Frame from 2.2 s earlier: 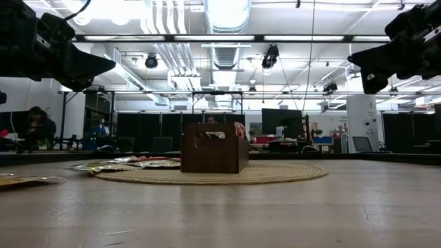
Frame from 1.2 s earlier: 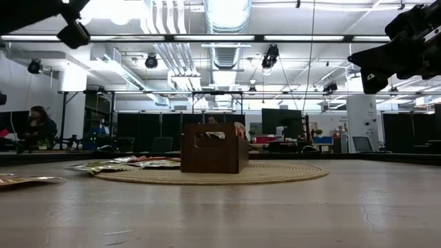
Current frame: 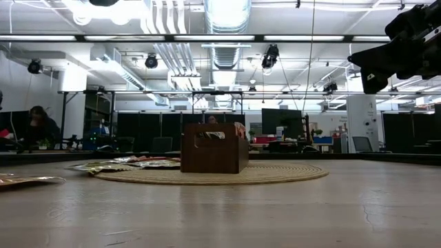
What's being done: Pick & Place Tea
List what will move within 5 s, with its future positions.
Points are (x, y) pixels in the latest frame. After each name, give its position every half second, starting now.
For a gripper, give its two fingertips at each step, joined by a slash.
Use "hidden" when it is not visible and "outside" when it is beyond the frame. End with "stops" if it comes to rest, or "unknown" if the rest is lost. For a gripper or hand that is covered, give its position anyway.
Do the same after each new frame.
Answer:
robot's left gripper: outside (108, 33)/(101, 20) (75, 37)/(63, 20) (55, 50)/(42, 33) (39, 84)/(28, 72) (17, 96)/outside (15, 112)/outside (3, 143)/outside outside outside outside

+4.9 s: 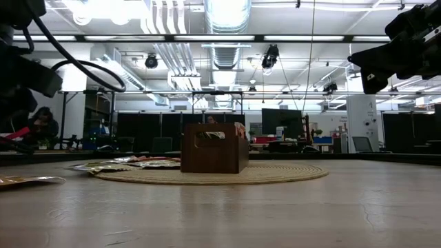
yellow tea packet: hidden hidden hidden hidden hidden hidden (1, 172) hidden (30, 115) (121, 73) (160, 60)
robot's left gripper: outside outside outside outside outside outside outside outside (44, 105)/(44, 104) (129, 69)/(129, 69) (167, 58)/(167, 58)

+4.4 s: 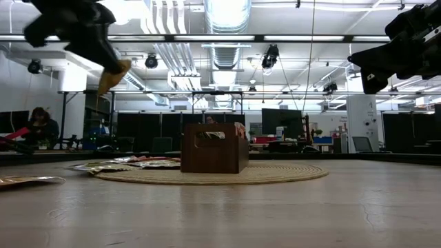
yellow tea packet: (113, 76) (152, 62) (193, 39) hidden hidden hidden hidden hidden hidden hidden hidden
robot's left gripper: (122, 68)/(122, 68) (162, 58)/(162, 58) (197, 27)/(197, 27) outside outside outside outside outside outside outside outside
robot's right gripper: (350, 59)/(350, 59) (350, 59)/(350, 59) (350, 59)/(350, 59) (350, 59)/(350, 59) (349, 39)/(349, 39) (340, 37)/(340, 37) (323, 19)/(322, 25) outside outside outside outside

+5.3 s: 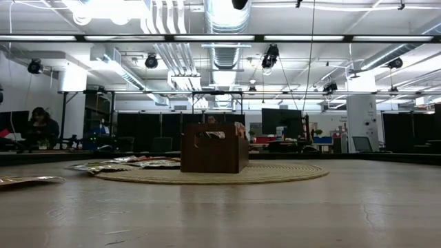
yellow tea packet: hidden hidden hidden hidden hidden hidden hidden hidden hidden (228, 30) (222, 65)
robot's right gripper: outside outside outside outside outside outside outside outside outside (230, 17)/(230, 17) (224, 43)/(224, 43)

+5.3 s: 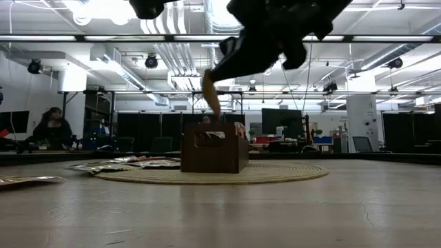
yellow tea packet: (211, 94) (198, 114) (202, 122) (204, 135) (205, 141) (205, 141) (205, 141) (205, 141) (205, 141) hidden hidden
robot's left gripper: outside outside outside outside outside outside outside outside outside (38, 100)/outside (29, 145)/outside
robot's right gripper: (209, 79)/(209, 79) (197, 99)/(197, 99) (200, 105)/(200, 105) (202, 109)/(202, 109) (200, 103)/(196, 102) (179, 65)/(179, 69) (195, 70)/(194, 75) (224, 44)/(222, 55) outside/(237, 7) outside/(239, 4) outside/(239, 3)

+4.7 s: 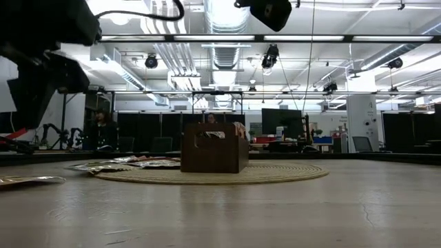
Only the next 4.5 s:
yellow tea packet: (25, 182) (25, 182) (25, 182) (24, 182) (22, 180) (44, 154) (102, 104) (149, 85) (179, 83) (203, 86)
robot's left gripper: (33, 123)/outside (33, 151)/outside (49, 157)/(8, 154) (48, 173)/(5, 176) (23, 192)/(20, 193) (30, 140)/(30, 140) (106, 73)/(106, 73) (154, 63)/(154, 63) (181, 60)/(181, 60) (195, 74)/(195, 74)
robot's right gripper: outside/(239, 3) outside/(238, 5) outside/(236, 8) (237, 2)/(236, 10) (237, 2)/(236, 11) (237, 3)/(236, 10) (237, 0)/(236, 7) outside outside outside

